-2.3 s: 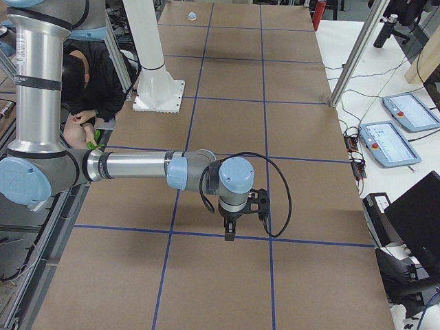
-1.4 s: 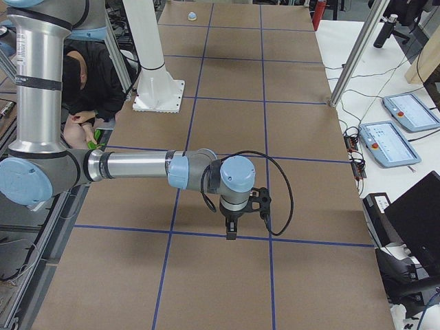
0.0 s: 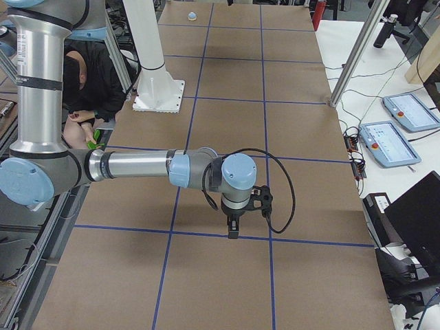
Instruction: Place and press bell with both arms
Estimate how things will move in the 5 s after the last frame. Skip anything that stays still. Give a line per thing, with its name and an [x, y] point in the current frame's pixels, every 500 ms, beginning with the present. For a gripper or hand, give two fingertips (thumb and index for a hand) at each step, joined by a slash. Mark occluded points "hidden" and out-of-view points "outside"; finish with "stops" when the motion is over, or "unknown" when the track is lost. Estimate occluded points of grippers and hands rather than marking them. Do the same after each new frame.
hand on the left: [93, 140]/[90, 145] [93, 140]/[90, 145] [93, 140]/[90, 145] [93, 140]/[90, 145] [93, 140]/[90, 145] [93, 140]/[90, 145] [93, 140]/[90, 145] [93, 140]/[90, 145] [88, 135]/[85, 140] [83, 131]/[79, 136] [80, 125]/[76, 130]
hand on the right: [72, 114]/[69, 118] [72, 114]/[69, 118] [72, 114]/[69, 118] [72, 114]/[69, 118] [72, 114]/[69, 118] [72, 114]/[68, 118] [71, 113]/[68, 117] [71, 113]/[68, 117] [73, 115]/[71, 120] [74, 118]/[73, 123] [77, 121]/[75, 127]
robot's left gripper: outside/[230, 6] [210, 6]/[219, 16] [196, 11]/[207, 17] [190, 16]/[202, 18] [187, 17]/[198, 19] [186, 17]/[197, 19] [184, 16]/[195, 18] [185, 15]/[196, 17] stops

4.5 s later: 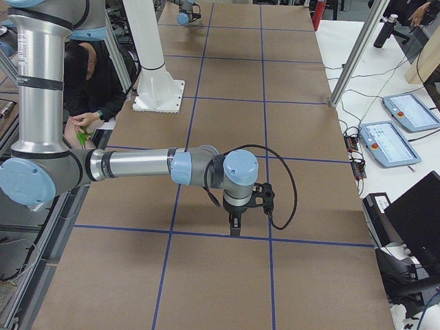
small blue and white bell: [192, 16] [192, 16] [192, 16] [192, 16] hidden hidden hidden hidden [186, 36] [202, 41] [221, 47]
hand on the left: [83, 131]/[80, 136] [80, 125]/[77, 131] [77, 119]/[73, 125] [74, 113]/[71, 120] [90, 111]/[86, 116] [92, 107]/[88, 113] [90, 105]/[86, 111] [82, 107]/[79, 114] [74, 108]/[72, 118] [72, 116]/[70, 124] [74, 118]/[74, 125]
hand on the right: [74, 118]/[73, 123] [77, 120]/[75, 126] [79, 123]/[77, 130] [82, 126]/[79, 133] [92, 134]/[93, 144] [91, 131]/[91, 141] [89, 129]/[87, 138] [87, 128]/[85, 136] [84, 127]/[83, 135] [81, 126]/[80, 134] [85, 122]/[83, 129]
robot's left gripper: [188, 14]/[198, 16] [188, 14]/[199, 16] [188, 14]/[198, 17] [189, 14]/[196, 16] [189, 7]/[196, 9] [185, 6]/[192, 9] [178, 8]/[185, 11] [175, 17]/[182, 22] [182, 33]/[190, 38] [200, 38]/[206, 44] [223, 39]/[226, 46]

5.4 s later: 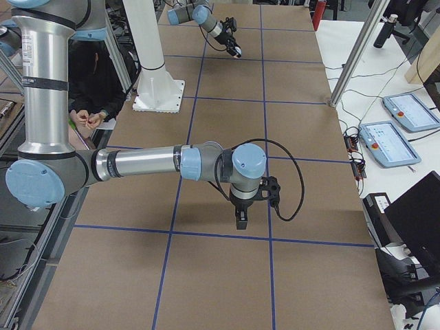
small blue and white bell: [236, 53] [247, 69] [255, 81] [263, 94] [263, 95] [263, 97] [263, 98] stops
hand on the left: [77, 118]/[79, 124] [83, 115]/[84, 122] [83, 113]/[83, 121] [82, 112]/[82, 120] [81, 111]/[81, 119] [81, 110]/[80, 118] [80, 109]/[79, 117] [80, 109]/[78, 116] [79, 109]/[77, 115] [78, 109]/[76, 115] outside
hand on the right: [89, 119]/[87, 125] [82, 116]/[79, 122] [81, 116]/[77, 121] [80, 116]/[75, 120] [79, 116]/[74, 120] [79, 116]/[73, 119] [78, 115]/[73, 119] [78, 115]/[73, 119] [79, 115]/[73, 119] [79, 115]/[74, 119] outside
robot's left gripper: [240, 50]/[240, 57] [251, 67]/[250, 73] [261, 85]/[259, 91] [268, 92]/[266, 98] [268, 96]/[266, 101] [268, 97]/[266, 102] [268, 97]/[266, 103] [268, 97]/[266, 103] [269, 94]/[266, 103] [278, 89]/[275, 97] [289, 76]/[287, 85]
robot's right gripper: [238, 200]/[240, 224] [239, 196]/[241, 221] [240, 193]/[241, 218] [240, 192]/[242, 217] [240, 191]/[242, 216] [240, 191]/[242, 215] [240, 191]/[242, 215] [240, 191]/[242, 215] [240, 191]/[242, 215] [245, 186]/[248, 210] [253, 177]/[257, 201]

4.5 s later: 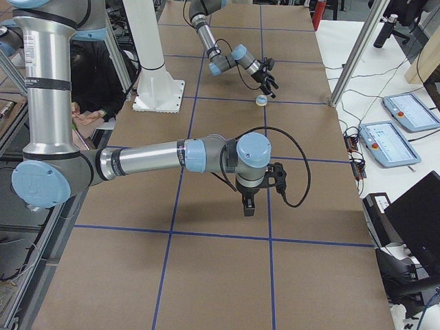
hand on the right: [79, 115]/[74, 119] outside outside outside [78, 115]/[71, 118] [78, 115]/[71, 118] [78, 115]/[71, 118] [78, 115]/[71, 118] [78, 115]/[71, 118] [79, 115]/[72, 118] [85, 113]/[85, 120]
robot's left gripper: [277, 90]/[274, 98] [288, 77]/[286, 86] [291, 65]/[288, 74] [287, 45]/[283, 53] [281, 29]/[276, 36] [274, 22]/[270, 29] [270, 18]/[265, 25] [267, 13]/[263, 19] [264, 12]/[260, 18] stops
robot's right gripper: [244, 186]/[247, 211] [253, 178]/[257, 202] [267, 158]/[272, 179] [277, 119]/[280, 136] [268, 92]/[268, 106] [265, 81]/[265, 92] [265, 84]/[264, 91] [263, 91]/[263, 91] [264, 93]/[264, 93] [264, 96]/[264, 96] [262, 98]/[262, 98]

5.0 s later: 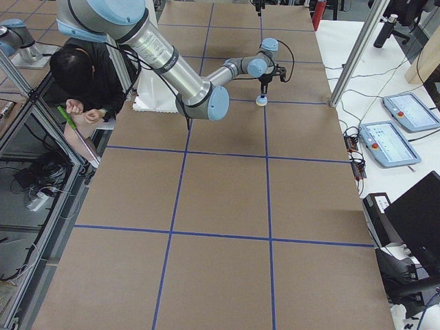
hand on the left: [80, 107]/[75, 111] [80, 104]/[78, 109] [80, 101]/[81, 107] [79, 99]/[80, 106] [75, 98]/[77, 104] [76, 98]/[77, 105] [79, 99]/[80, 106] stops
hand on the right: [85, 113]/[85, 120] [84, 109]/[82, 115] [82, 104]/[79, 109] outside outside outside outside [82, 104]/[77, 107] stops
robot's left gripper: [263, 11]/[259, 18] [263, 11]/[259, 18] [262, 10]/[258, 17] [257, 5]/[253, 11] outside outside outside stops
robot's right gripper: [262, 98]/[262, 98] [264, 95]/[264, 95] [265, 89]/[264, 94] [263, 112]/[265, 126] [259, 145]/[264, 161] [247, 183]/[253, 203] [228, 208]/[231, 231] [228, 206]/[229, 230] [229, 199]/[229, 224] stops

